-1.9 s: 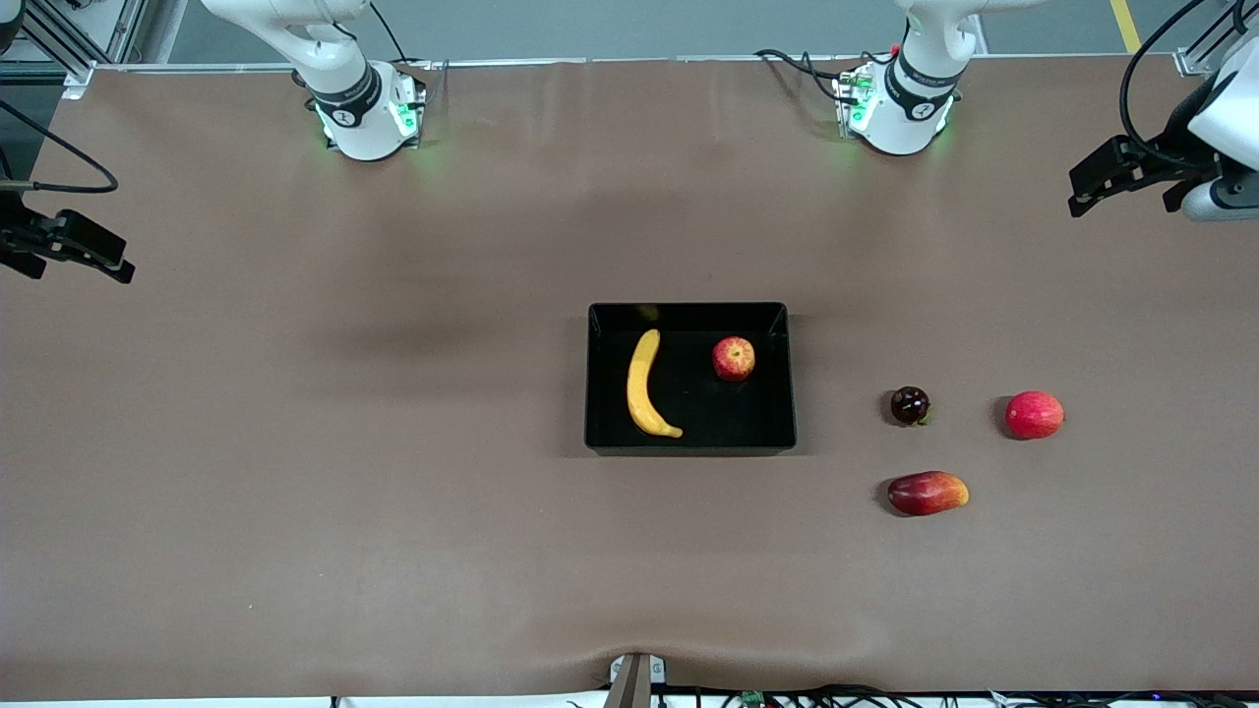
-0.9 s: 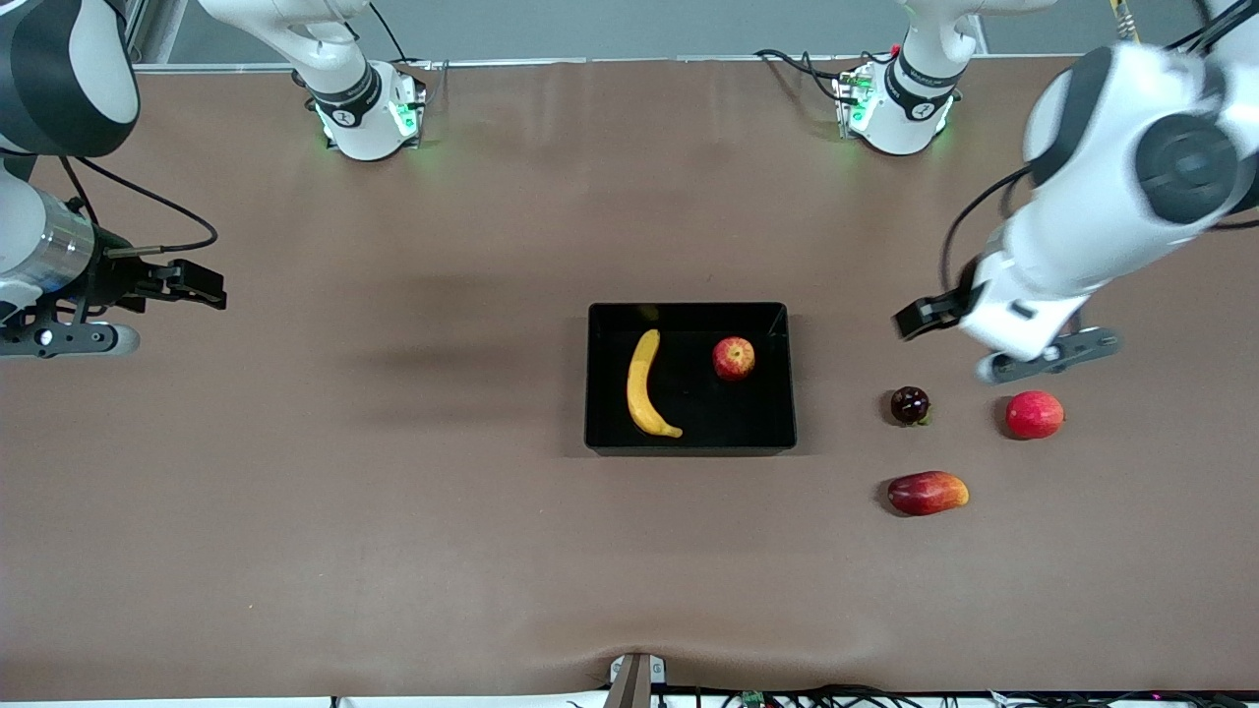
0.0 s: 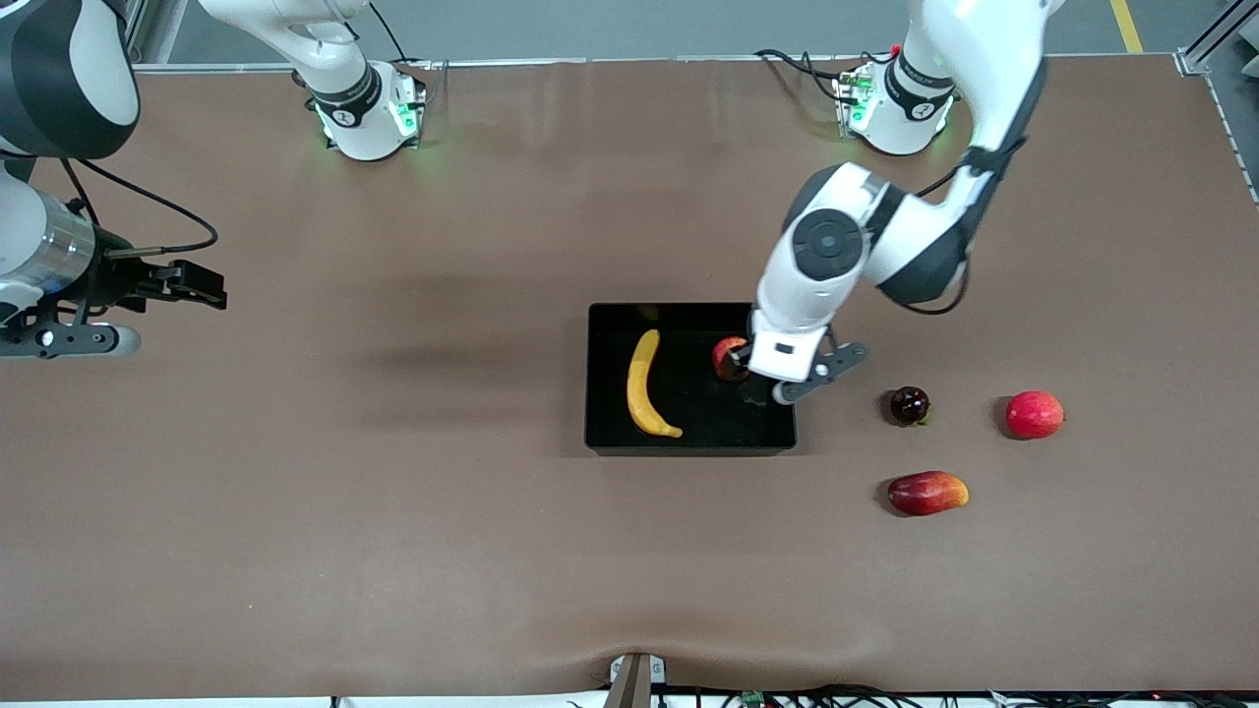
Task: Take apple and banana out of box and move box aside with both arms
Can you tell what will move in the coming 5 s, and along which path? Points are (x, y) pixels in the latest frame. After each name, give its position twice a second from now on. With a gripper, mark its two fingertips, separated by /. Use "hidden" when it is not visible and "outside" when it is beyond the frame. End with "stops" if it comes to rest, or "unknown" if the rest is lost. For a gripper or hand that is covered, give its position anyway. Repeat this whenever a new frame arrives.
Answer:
red-yellow apple: (734, 358) hidden hidden hidden (818, 383) (938, 389) (1011, 393) (989, 392) (978, 386) (977, 399) (974, 410)
robot's left gripper: (736, 372)/(785, 344) (713, 366)/(761, 343) (714, 366)/(758, 345) (715, 375)/(751, 358) (810, 387)/(856, 371) (927, 399)/(974, 383) (996, 403)/(1040, 389) (970, 396)/(1009, 385) (960, 387)/(997, 377) (956, 397)/(993, 388) (957, 416)/(995, 407)

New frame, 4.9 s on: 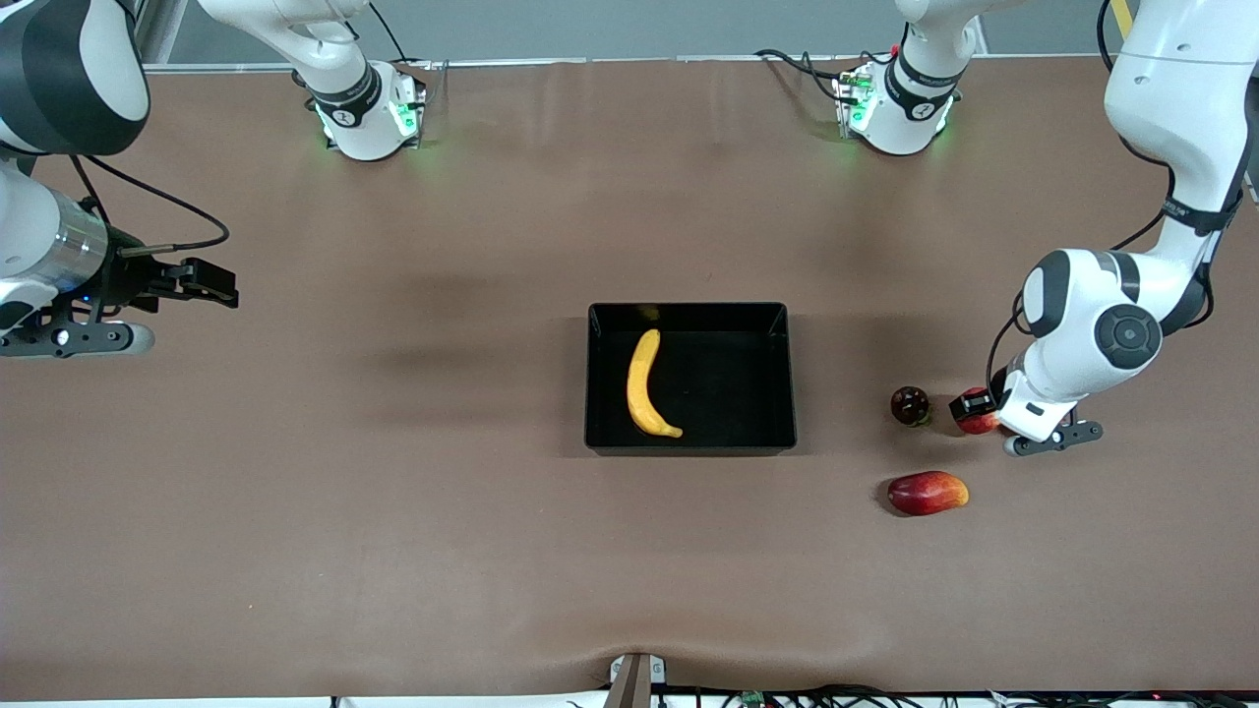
robot's left gripper: (959, 414)/(997, 405) (953, 423)/(1003, 412) (920, 402)/(980, 394) (773, 356)/(834, 351) (679, 369)/(737, 365) (645, 402)/(698, 398) (631, 402)/(682, 399) (625, 397)/(676, 396) (621, 394)/(672, 393) (618, 400)/(670, 399) (619, 408)/(672, 406)

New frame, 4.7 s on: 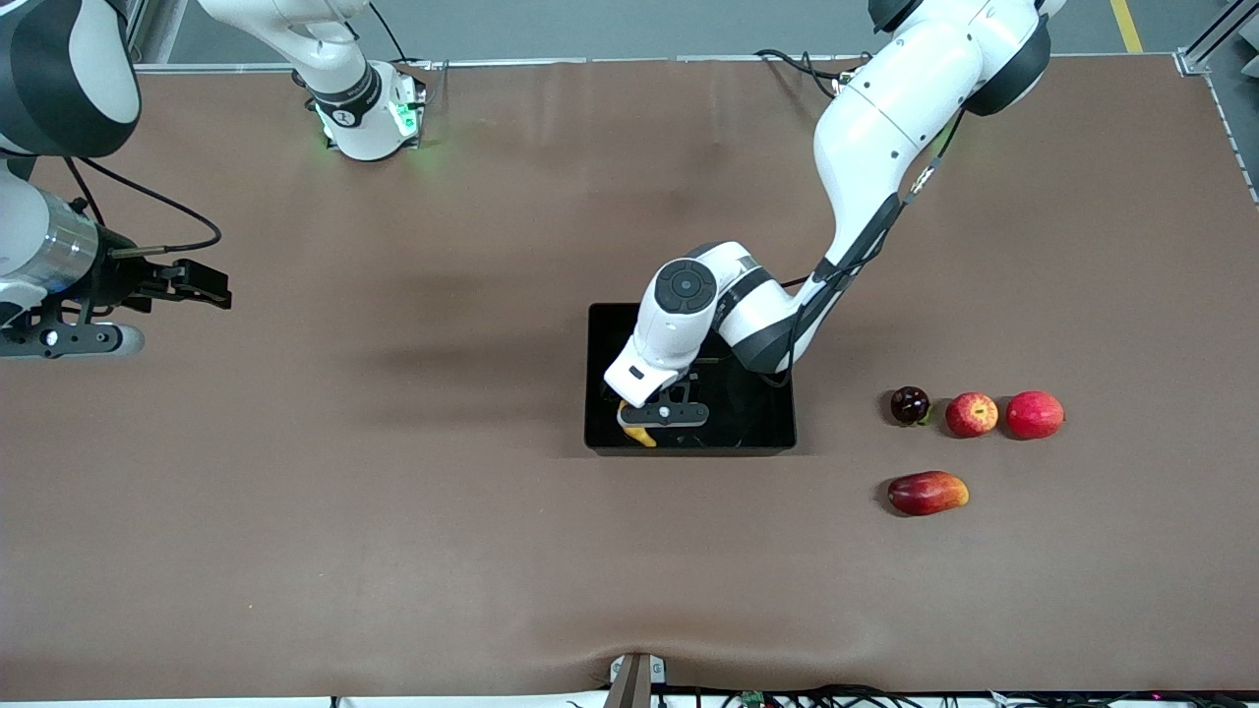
yellow banana: (637, 395) (637, 395) (637, 395) (637, 397) (656, 394) (704, 409) (842, 449) (996, 472) (1039, 489) (1030, 496) (1027, 499)
robot's left gripper: (617, 403)/(669, 402) (615, 409)/(667, 408) (607, 406)/(657, 406) (610, 406)/(642, 407) (629, 411)/(653, 411) (666, 416)/(692, 414) (805, 455)/(833, 452) (964, 472)/(993, 477) (1010, 485)/(1034, 499) (998, 496)/(1021, 510) (992, 493)/(1044, 522)
robot's right gripper: (153, 304)/(226, 301) (152, 304)/(225, 301) (149, 304)/(222, 301) (149, 304)/(222, 301) (150, 304)/(223, 301) (196, 306)/(267, 296) (336, 313)/(403, 297) (516, 344)/(576, 337) (559, 376)/(613, 370) (585, 376)/(618, 371) (596, 379)/(599, 379)

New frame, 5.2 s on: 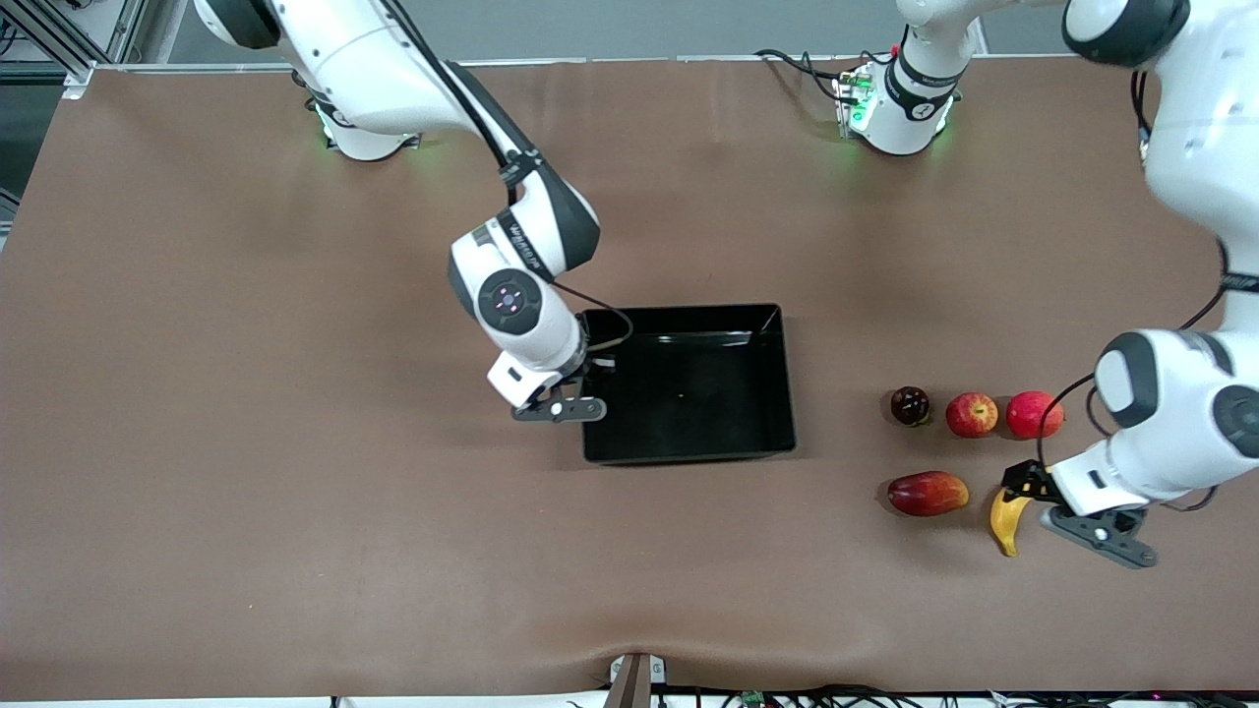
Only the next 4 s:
black box: (689, 384) (584, 405) (406, 413) (301, 395) (280, 385) stops
robot's left gripper: (1009, 498)/(1068, 526) (1032, 452)/(1104, 453) (1056, 393)/(1134, 375) (1085, 354)/(1170, 332) (1063, 286)/(1147, 267) (1067, 259)/(1153, 249) stops
robot's right gripper: (583, 379)/(586, 379) (472, 393)/(476, 393) (300, 404)/(303, 404) (196, 389)/(199, 389) (190, 377)/(192, 377) (175, 379)/(196, 377) (94, 439)/(158, 421) (47, 380)/(126, 351) (79, 271)/(158, 248)

